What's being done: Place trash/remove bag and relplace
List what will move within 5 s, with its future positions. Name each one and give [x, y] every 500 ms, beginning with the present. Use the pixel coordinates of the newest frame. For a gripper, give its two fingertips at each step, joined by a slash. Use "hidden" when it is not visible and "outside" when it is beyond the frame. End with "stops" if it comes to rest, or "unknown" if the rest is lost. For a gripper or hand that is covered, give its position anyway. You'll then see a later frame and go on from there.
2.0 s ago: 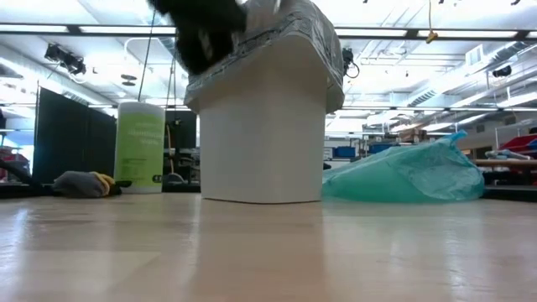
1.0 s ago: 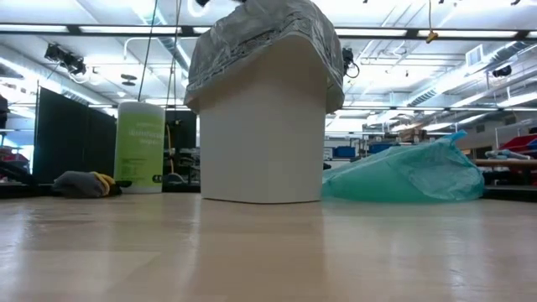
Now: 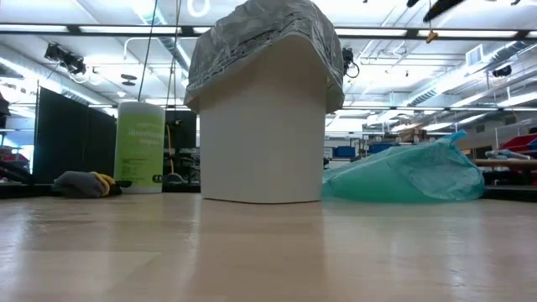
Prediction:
robot's left gripper: outside outside [186, 32]/[189, 17] [166, 80]/[168, 65] [165, 103]/[167, 87] [178, 74]/[178, 58] [180, 104]/[181, 88] [187, 101]/[188, 85] [189, 103]/[190, 88] [195, 98]/[195, 93] [192, 57]/[191, 57]
robot's right gripper: [410, 4]/[425, 17] [372, 2]/[381, 24] outside/[370, 21] [353, 18]/[363, 37] [346, 27]/[357, 45] [344, 32]/[355, 50] [341, 26]/[351, 45] stops

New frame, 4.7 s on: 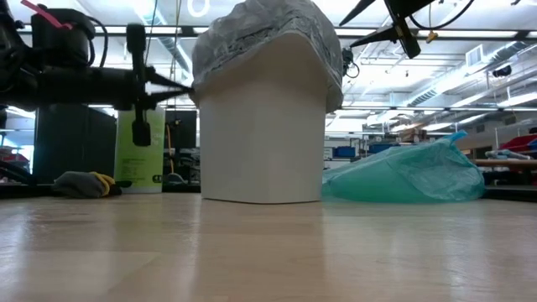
robot's left gripper: [196, 89]/[196, 88] [190, 51]/[190, 51] outside [177, 40]/[176, 38] outside outside [153, 45]/[153, 45] [170, 64]/[171, 63] [173, 65]/[173, 64] [174, 83]/[174, 70] [182, 91]/[183, 70]
robot's right gripper: [340, 25]/[349, 43] [339, 24]/[348, 42] [339, 23]/[348, 41] [337, 17]/[345, 37] [336, 16]/[344, 36] [335, 5]/[341, 27] [335, 2]/[341, 25] [339, 38]/[350, 58] [338, 79]/[351, 102] [335, 73]/[347, 97] [333, 68]/[344, 93]

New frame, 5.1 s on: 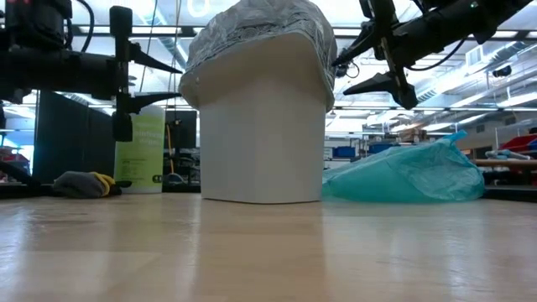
white trash bin: [263, 110] [263, 110] [263, 110] [262, 110] [261, 110] [260, 110] [250, 106] [245, 102] [198, 108] stops
gray trash bag: [261, 53] [263, 50] [263, 51] [264, 49] [265, 48] [266, 45] [258, 36] [266, 42] [208, 35] stops
robot's left gripper: [183, 93]/[184, 72] [198, 91]/[199, 70] [200, 70]/[200, 68] [209, 18]/[209, 18] [205, 17]/[205, 17] [206, 12]/[206, 12] outside outside outside outside outside
robot's right gripper: [332, 65]/[342, 91] [331, 64]/[341, 89] [333, 64]/[341, 86] [326, 45]/[331, 65] outside [297, 14]/[297, 14] [291, 30]/[291, 30] [294, 33]/[294, 33] [309, 31]/[311, 34] [306, 5]/[309, 8] [268, 41]/[274, 42]

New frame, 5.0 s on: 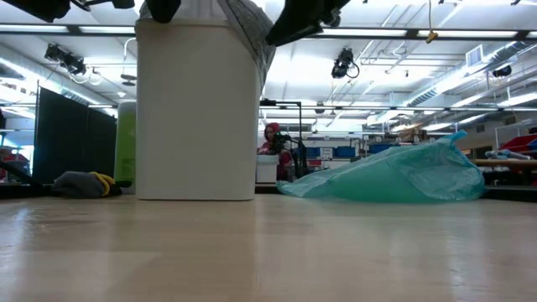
white trash bin: [199, 109] [199, 109] [194, 110] [192, 110] [205, 107] [214, 106] [214, 106] [214, 106] [214, 106] [214, 106] [203, 101]
gray trash bag: [211, 36] [211, 36] [205, 36] [203, 35] [215, 31] [223, 29] [223, 30] [224, 31] [225, 30] [225, 30] [217, 22]
robot's right gripper: [268, 41]/[274, 42] [254, 42]/[270, 51] [239, 65]/[251, 73] [253, 57]/[254, 57] outside outside outside [308, 23]/[311, 30] [310, 64]/[314, 70] [287, 84]/[288, 86] [269, 44]/[269, 44]

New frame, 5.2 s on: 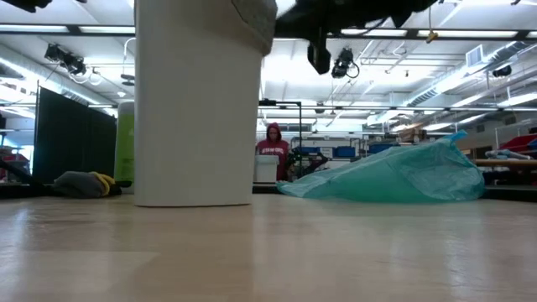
white trash bin: [196, 97] [195, 96] [179, 93] [171, 94] [182, 99] stops
gray trash bag: [211, 17] [210, 11] [199, 10] [193, 15] [202, 25] [203, 25] [204, 27] stops
robot's right gripper: [266, 31]/[266, 31] [271, 4]/[271, 4] [296, 17]/[296, 17] [291, 24]/[291, 24] [289, 20]/[290, 22] [287, 10]/[288, 14] outside outside [284, 16]/[285, 26] [267, 27]/[272, 44] [269, 6]/[270, 23]

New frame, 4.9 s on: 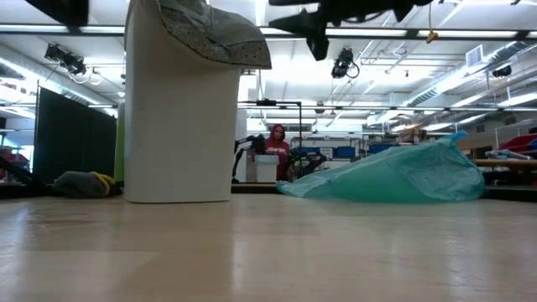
robot's right gripper: [268, 4]/[269, 23] outside outside outside [255, 5]/[261, 13] [251, 41]/[253, 50] [241, 46]/[241, 51] [247, 25]/[247, 25] outside [290, 32]/[290, 46] [286, 43]/[283, 59]

